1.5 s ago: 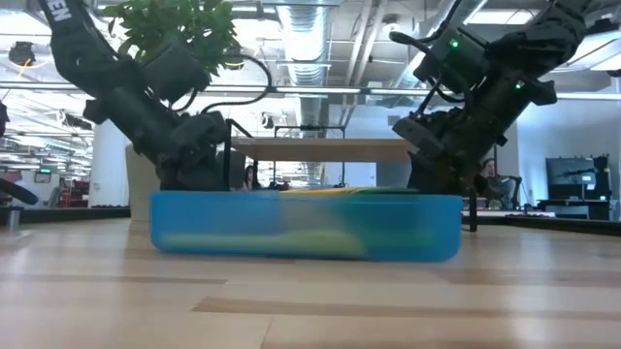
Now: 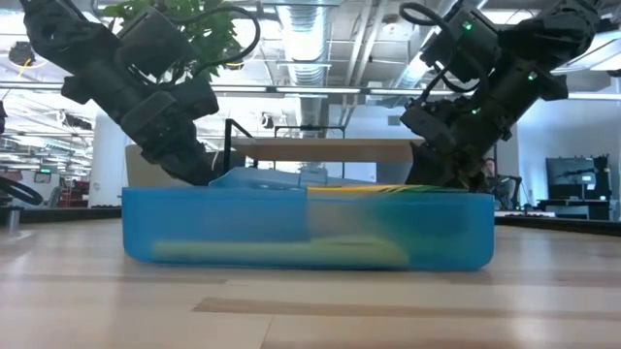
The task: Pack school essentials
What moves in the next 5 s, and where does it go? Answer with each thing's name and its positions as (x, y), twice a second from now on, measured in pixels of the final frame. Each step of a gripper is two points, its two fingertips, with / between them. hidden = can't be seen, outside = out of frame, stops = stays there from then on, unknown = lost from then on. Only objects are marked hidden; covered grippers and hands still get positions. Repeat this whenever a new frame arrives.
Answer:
translucent blue pencil case: (308, 225) (281, 217) (258, 180) (260, 175) (258, 166) (250, 179) (248, 199) (246, 216) (274, 218) (302, 216) (306, 216)
yellow and green crayon box: (383, 209) (350, 208) (276, 206) (272, 206) (272, 206) (272, 206) (272, 206) (267, 211) (289, 214) (313, 216) (317, 216)
pale yellow marker: (279, 252) (246, 255) (199, 254) (202, 255) (202, 255) (202, 255) (202, 255) (199, 255) (225, 250) (251, 245) (253, 245)
robot's left gripper: (227, 188)/(224, 184) (218, 194)/(213, 195) (242, 162)/(238, 162) (243, 149)/(236, 147) (219, 89)/(201, 74) (170, 84)/(135, 62) (171, 134)/(129, 118) (172, 154)/(130, 142) (174, 168)/(137, 157) (211, 109)/(183, 91) outside
robot's right gripper: (392, 194)/(401, 200) (382, 179)/(389, 186) (354, 128)/(359, 138) (343, 72)/(345, 91) (337, 26)/(335, 54) (260, 29)/(262, 68) (253, 50)/(256, 90) (277, 128)/(283, 147) (284, 208)/(291, 216) (322, 131)/(323, 142) outside

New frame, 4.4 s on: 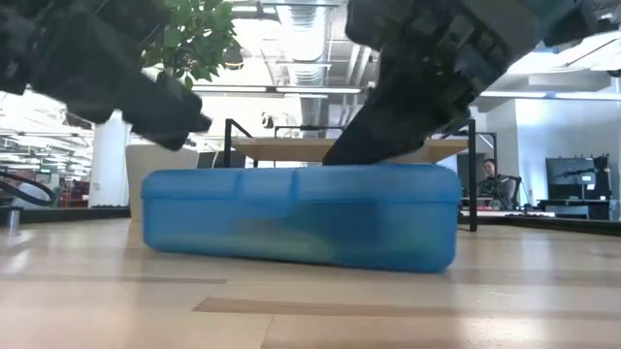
robot's left gripper: (205, 133)/(175, 118) outside outside outside (137, 7)/(137, 7) (143, 40)/(143, 40) (142, 62)/(142, 62) stops
robot's right gripper: (322, 162)/(323, 171) outside outside (422, 2)/(422, 4) (453, 20)/(453, 20) (466, 57)/(466, 57) (461, 81)/(460, 82) (466, 134)/(465, 134) (481, 170)/(480, 170) stops

